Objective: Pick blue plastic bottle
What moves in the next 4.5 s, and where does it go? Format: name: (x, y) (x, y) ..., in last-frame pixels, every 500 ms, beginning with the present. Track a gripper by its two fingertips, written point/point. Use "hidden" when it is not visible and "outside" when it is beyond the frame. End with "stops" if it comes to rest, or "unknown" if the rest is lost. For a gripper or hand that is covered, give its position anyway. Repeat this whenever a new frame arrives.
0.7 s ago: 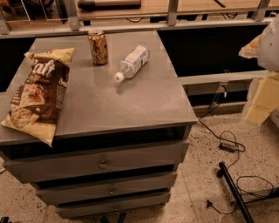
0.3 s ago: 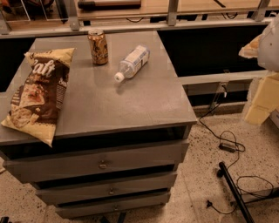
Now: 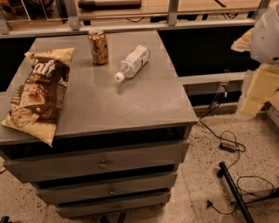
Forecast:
clear plastic bottle with blue and white label: (133, 63) (133, 63) (133, 63) (133, 63) (133, 63) (133, 63) (133, 63) (132, 61) (130, 60) (127, 59)
robot gripper with yellow fingers: (244, 118)/(231, 48) (213, 87)/(192, 26) (195, 73)/(164, 16) (182, 68)/(143, 11) (173, 64)/(129, 18) (167, 62)/(120, 30) (155, 67)/(110, 42) (146, 71)/(115, 54) (138, 71)/(115, 58) (133, 69)/(114, 57)

